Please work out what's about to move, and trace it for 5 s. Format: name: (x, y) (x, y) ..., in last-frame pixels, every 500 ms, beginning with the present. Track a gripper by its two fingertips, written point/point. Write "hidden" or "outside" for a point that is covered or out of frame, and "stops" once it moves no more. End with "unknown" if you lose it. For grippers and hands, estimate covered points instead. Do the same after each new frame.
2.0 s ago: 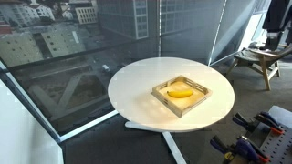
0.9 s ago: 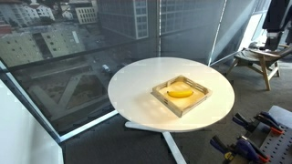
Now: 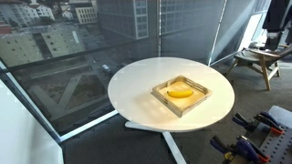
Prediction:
gripper: (290, 43)/(271, 50) (290, 43)/(271, 50) (290, 43)/(271, 50) (290, 43)/(271, 50) (290, 43)/(270, 50) (274, 42)/(254, 47) (255, 43)/(235, 47) (244, 40)/(224, 43) (235, 37)/(215, 41) (226, 36)/(208, 40) (220, 38)/(202, 41)

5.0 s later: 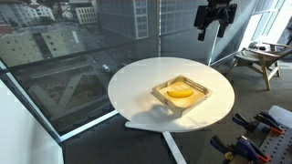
gripper: (220, 38)/(202, 41) (212, 38)/(195, 40) (208, 39)/(193, 41) (206, 44)/(191, 46) (204, 45)/(191, 48) (201, 43)/(190, 46) (200, 43)/(191, 46) (200, 45)/(192, 49) (199, 49)/(192, 54) (197, 51)/(190, 56) (197, 51)/(190, 56)

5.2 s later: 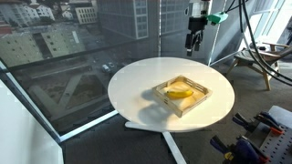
gripper: (197, 51)/(190, 56) (197, 51)/(190, 56) (197, 51)/(190, 56) (196, 51)/(189, 55) (191, 49)/(183, 53) (186, 47)/(180, 51) (185, 47)/(180, 51) (183, 47)/(181, 52) (183, 51)/(181, 56) (183, 56)/(181, 61) (181, 54)/(180, 60)

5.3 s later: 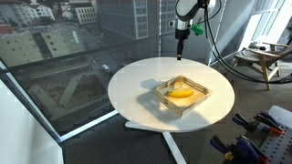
gripper: (181, 54)/(180, 60) (181, 54)/(179, 60) (181, 54)/(179, 60) (181, 54)/(179, 60) (181, 54)/(179, 60) (181, 55)/(179, 60) (178, 53)/(176, 59) (176, 52)/(174, 57) (177, 55)/(176, 60) (178, 60)/(177, 65) (178, 63)/(177, 68)

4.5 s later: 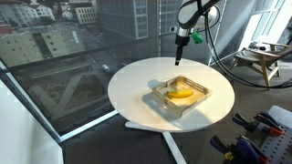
gripper: (178, 60)/(177, 65) (178, 62)/(177, 68) (178, 66)/(178, 72) (179, 70)/(178, 76) (179, 73)/(179, 79) stops

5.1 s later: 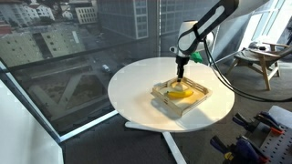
gripper: (179, 75)/(179, 81) (177, 78)/(179, 85) (177, 79)/(180, 86) (178, 80)/(181, 87) (177, 81)/(181, 88) (178, 83)/(182, 90) (178, 85)/(182, 92) (178, 87)/(182, 94) (177, 88)/(181, 96) (177, 88)/(181, 96) (178, 91)/(181, 96)

